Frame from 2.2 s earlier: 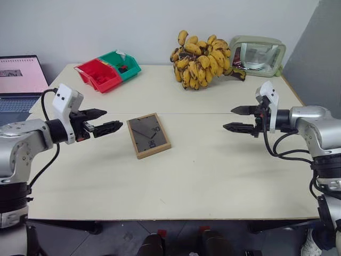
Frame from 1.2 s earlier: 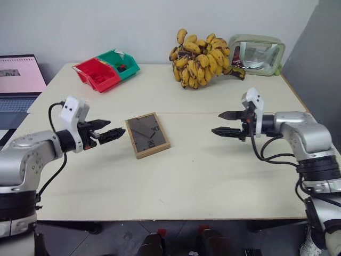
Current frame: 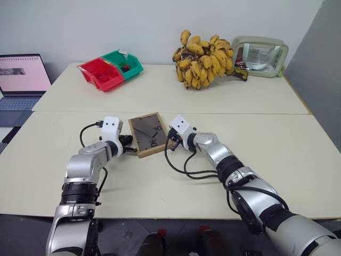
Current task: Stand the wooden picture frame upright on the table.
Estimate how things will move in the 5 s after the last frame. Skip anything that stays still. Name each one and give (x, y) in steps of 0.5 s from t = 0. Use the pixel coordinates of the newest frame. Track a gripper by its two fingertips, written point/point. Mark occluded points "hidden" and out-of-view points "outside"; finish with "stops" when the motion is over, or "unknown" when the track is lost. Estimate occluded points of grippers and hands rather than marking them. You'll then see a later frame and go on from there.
wooden picture frame: (150, 135) (164, 146) (174, 156) (179, 157) (180, 154) (183, 157) (185, 159) (186, 161) (186, 161) (183, 163) (180, 165)
left gripper: (133, 138)/(134, 143) (145, 150)/(146, 153) (155, 158)/(156, 161) (160, 156)/(160, 158) (162, 150)/(162, 152) (166, 151)/(166, 154) (161, 157)/(162, 159) (159, 164)/(160, 166) (164, 170)/(163, 172) (175, 170)/(172, 173) (182, 172)/(178, 176)
right gripper: (169, 132)/(167, 137) (183, 146)/(181, 149) (194, 154)/(192, 155) (198, 150)/(196, 151) (200, 150)/(198, 152) (204, 155)/(202, 156) (208, 154)/(206, 155) (210, 152)/(208, 154) (206, 152)/(204, 153) (201, 153)/(199, 155) (197, 154)/(194, 156)

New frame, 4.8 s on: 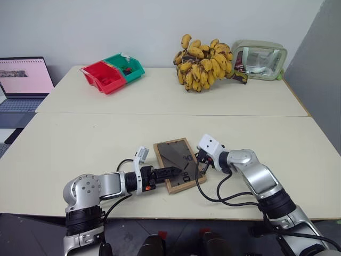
wooden picture frame: (180, 165) (180, 165) (175, 151) (167, 133) (168, 126) (170, 126) (170, 128) (171, 130) (172, 130) (180, 130) (185, 134)
left gripper: (182, 171)/(178, 175) (181, 173)/(178, 177) (175, 162)/(172, 165) (164, 147)/(161, 149) (165, 140)/(162, 142) (166, 140)/(163, 142) (166, 142)/(164, 145) (167, 144)/(164, 147) (167, 143)/(165, 146) (175, 142)/(172, 144) (179, 146)/(175, 148)
right gripper: (197, 154)/(194, 156) (197, 154)/(194, 157) (197, 139)/(193, 146) (197, 114)/(191, 127) (170, 114)/(165, 134) (170, 117)/(165, 139) (187, 118)/(182, 140) (204, 120)/(199, 142) (218, 114)/(213, 138) (201, 112)/(201, 136) (195, 112)/(196, 131)

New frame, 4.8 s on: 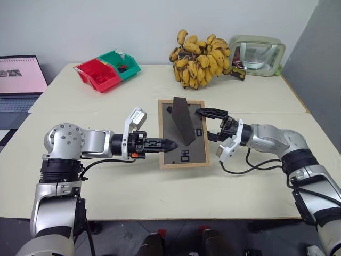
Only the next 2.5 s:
wooden picture frame: (184, 133) (186, 135) (184, 132) (183, 104) (177, 105) (167, 125)
left gripper: (178, 146)/(175, 147) (180, 147)/(176, 149) (171, 128)/(166, 134) (139, 125)/(152, 132) (131, 126)/(150, 135) (137, 131)/(156, 141)
right gripper: (196, 110)/(196, 133) (194, 115)/(197, 127) (196, 116)/(198, 127) (189, 112)/(194, 111) (183, 123)/(189, 115) (177, 143)/(184, 133)

